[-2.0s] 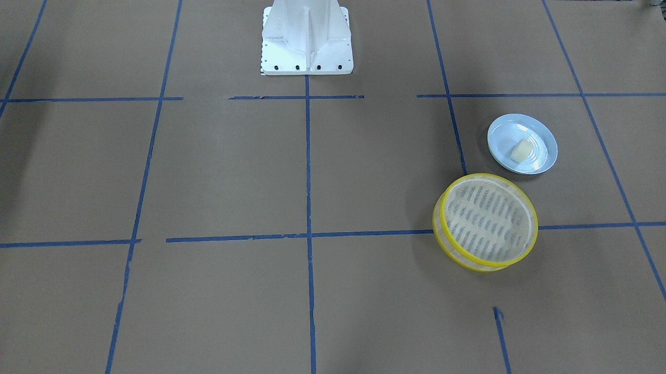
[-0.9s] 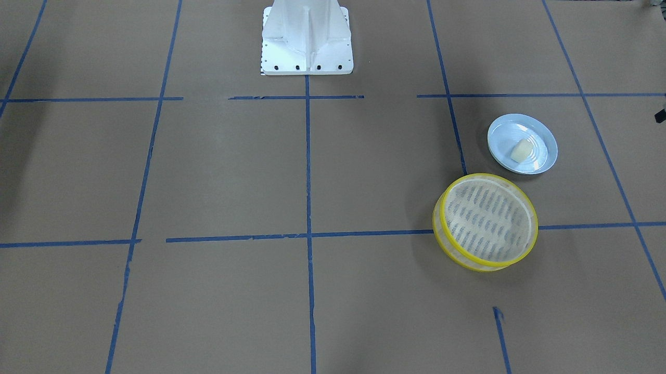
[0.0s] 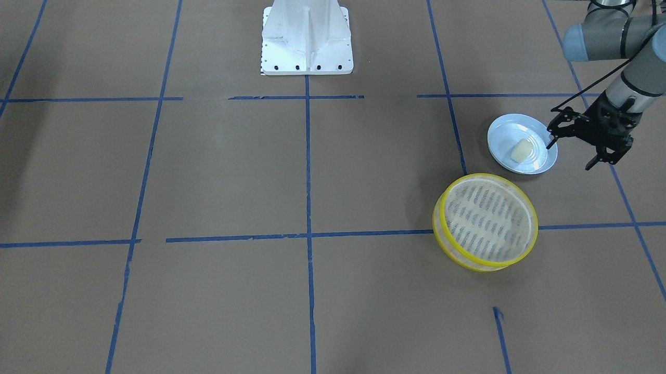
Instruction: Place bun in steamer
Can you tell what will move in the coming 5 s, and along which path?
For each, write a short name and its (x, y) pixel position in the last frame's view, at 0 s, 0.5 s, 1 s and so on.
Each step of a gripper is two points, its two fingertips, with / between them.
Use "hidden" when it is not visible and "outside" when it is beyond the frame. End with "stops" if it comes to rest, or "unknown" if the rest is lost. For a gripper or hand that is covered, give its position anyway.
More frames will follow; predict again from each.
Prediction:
white bun: (522, 150) (522, 150) (522, 150) (522, 150) (522, 150) (522, 150) (521, 150) (515, 156) (507, 167) (499, 177) (495, 199)
robot's left gripper: (586, 167)/(550, 148) (545, 165)/(513, 148) (538, 157)/(508, 141) (538, 159)/(510, 144) (535, 160)/(510, 147) (530, 158)/(509, 147) (526, 157)/(510, 148) (519, 154)/(510, 149) (511, 150)/(501, 145) (498, 179)/(488, 177) (493, 209)/(483, 208)

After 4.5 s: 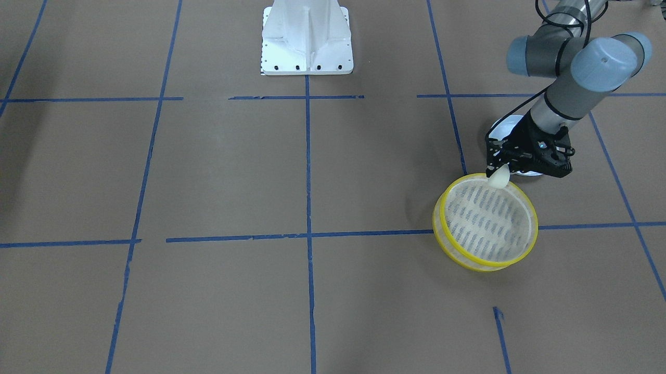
white bun: (499, 177) (495, 198) (490, 220) stops
robot's left gripper: (499, 178)/(489, 176) (493, 208)/(483, 207) (491, 218)/(481, 218) (490, 221)/(479, 220) (492, 220)/(475, 219) (509, 222)/(472, 220) (564, 224)/(521, 221) (660, 193)/(616, 190) outside outside outside

